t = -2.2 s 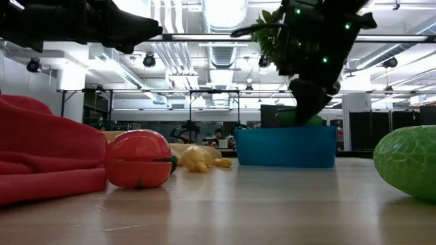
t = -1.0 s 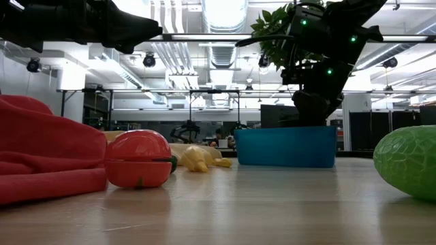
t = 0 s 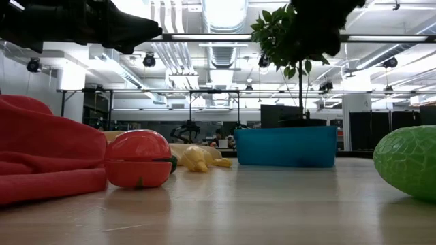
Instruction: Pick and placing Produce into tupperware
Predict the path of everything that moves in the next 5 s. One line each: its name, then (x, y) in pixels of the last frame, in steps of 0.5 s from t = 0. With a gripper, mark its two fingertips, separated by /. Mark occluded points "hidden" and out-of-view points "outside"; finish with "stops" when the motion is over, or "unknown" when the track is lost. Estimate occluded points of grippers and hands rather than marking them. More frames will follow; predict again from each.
light green bumpy gourd: (421, 163) (421, 163) (421, 163) (421, 163) (421, 163) (421, 163) (423, 163) (425, 163) (421, 155) (373, 123) (312, 86)
robot's left gripper: (162, 30)/(158, 26) (162, 30)/(158, 26) (160, 37)/(156, 33) (161, 25)/(157, 20) (161, 14)/(157, 8) (160, 12)/(157, 6) (160, 12)/(157, 7) (160, 13)/(157, 7) (160, 13)/(157, 7) (160, 14)/(157, 8) (159, 17)/(156, 12)
robot's right gripper: (284, 49)/(289, 63) (324, 11)/(329, 36) outside/(352, 15) (381, 22)/(378, 63) (382, 56)/(419, 80) (387, 126)/(435, 129) (400, 175)/outside (408, 183)/outside (417, 183)/outside (354, 136)/(371, 127) (276, 82)/(291, 78)

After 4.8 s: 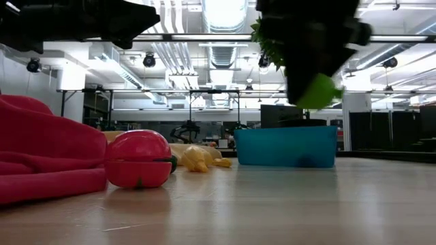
dark green cucumber: (305, 159) (305, 159) (305, 159) (305, 159) (305, 159) (302, 159) (289, 159) (281, 159) stops
light green bumpy gourd: (315, 91) (308, 80) (307, 89) (314, 122) (314, 129) (315, 132) (317, 145) (318, 152) stops
robot's right gripper: (295, 103)/(311, 97) (274, 66)/(287, 62) (297, 99)/(308, 91) (300, 127)/(313, 120) (300, 133)/(313, 126) (297, 133)/(312, 125) (280, 111)/(295, 105) outside/(315, 2) outside (315, 18)/(303, 31) (312, 11)/(300, 25)

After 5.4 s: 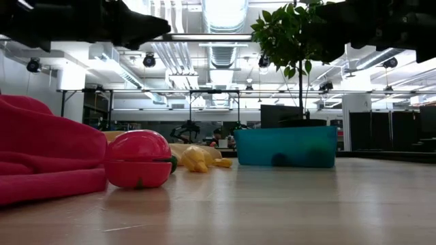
pale yellow lumpy vegetable: (197, 159) (197, 159) (197, 159) (197, 159) (197, 159) (197, 159) (196, 159) (195, 158) (194, 156) (203, 146) (223, 119)
robot's left gripper: (171, 27)/(169, 24) (196, 61)/(187, 64) (212, 98)/(203, 104) (199, 105)/(212, 100) (189, 126)/(212, 119) (184, 146)/(210, 141) (181, 159)/(207, 155) (182, 160)/(205, 157) (187, 159)/(200, 158) (199, 147)/(211, 145) (226, 108)/(236, 104)
robot's right gripper: (313, 14)/(301, 28) (313, 15)/(301, 27) (309, 21)/(299, 31) (309, 21)/(299, 31) (310, 30)/(299, 41) (310, 33)/(299, 43) (310, 38)/(300, 47) stops

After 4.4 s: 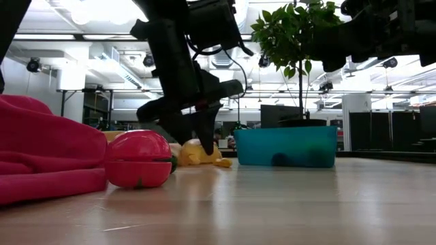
pale yellow lumpy vegetable: (198, 152) (220, 118) (234, 120) (248, 122) (262, 123) (262, 127) hidden hidden hidden hidden hidden
robot's left gripper: (195, 152)/(208, 150) (218, 117)/(229, 113) (241, 89)/(249, 85) (256, 100)/(264, 96) (258, 122)/(267, 120) (258, 126)/(266, 123) (259, 125)/(269, 123) (245, 103)/(241, 106) (229, 128)/(214, 135) (229, 144)/(214, 151) (228, 155)/(214, 162)
robot's right gripper: (311, 40)/(300, 49) (310, 38)/(300, 48) (310, 37)/(300, 48) (309, 30)/(299, 41) (309, 28)/(299, 39) (310, 28)/(299, 40) (310, 28)/(299, 40) (310, 32)/(300, 43) stops

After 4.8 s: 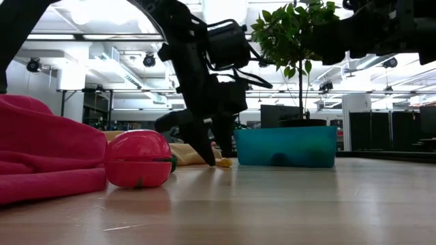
small yellow-orange produce piece: (222, 163) (222, 163) (222, 163) (222, 163) (222, 163) (223, 162) (234, 148) (252, 123) (266, 103) (264, 113) (263, 123)
robot's left gripper: (228, 155)/(214, 162) (227, 160)/(212, 166) (225, 166)/(211, 172) (223, 166)/(216, 169) (223, 166)/(222, 167) (226, 161)/(225, 161) (233, 152)/(233, 152) (255, 114)/(255, 114) (272, 95)/(272, 95) (266, 113)/(266, 113) (265, 120)/(265, 120)

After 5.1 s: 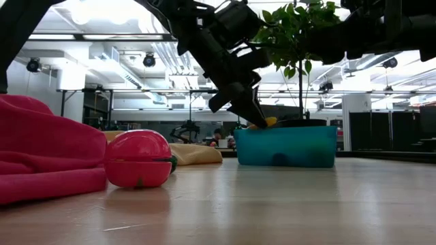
robot's left gripper: (264, 122)/(264, 122) (265, 121)/(264, 123) (246, 94)/(242, 96) (223, 28)/(220, 26) (181, 63)/(174, 55) (157, 111)/(143, 112) (152, 146)/(134, 153) (158, 156)/(139, 164) (157, 169)/(138, 178) (156, 171)/(142, 177) (157, 170)/(146, 174)

